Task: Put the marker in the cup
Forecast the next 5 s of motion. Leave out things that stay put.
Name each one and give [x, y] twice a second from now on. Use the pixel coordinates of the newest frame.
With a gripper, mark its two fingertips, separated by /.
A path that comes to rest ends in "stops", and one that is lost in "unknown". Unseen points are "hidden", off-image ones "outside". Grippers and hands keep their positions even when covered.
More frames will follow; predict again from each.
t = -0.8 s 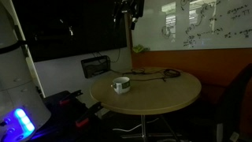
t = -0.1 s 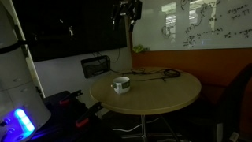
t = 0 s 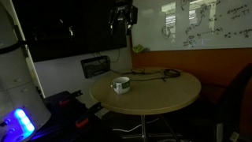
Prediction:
gripper: [128, 35]/[115, 34] [114, 48]/[105, 47] [104, 54]/[100, 53] [105, 57]/[102, 55] [106, 57]/[103, 55] [109, 64]/[107, 62] [113, 74]/[110, 72] [115, 80]/[112, 77] [116, 83]/[114, 81] [117, 83]/[116, 82] [118, 81]/[117, 80]

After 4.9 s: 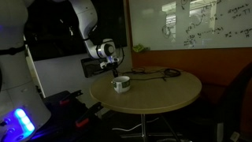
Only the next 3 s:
orange marker: [119, 82] [116, 74] [114, 70] [111, 70] [115, 75] [119, 81] [119, 82]
gripper: [118, 82]/[117, 81] [115, 75]/[115, 74] [112, 70]/[112, 69] [109, 70]/[109, 70] [113, 76]/[113, 76] [121, 77]/[122, 75] [124, 69]/[122, 66]

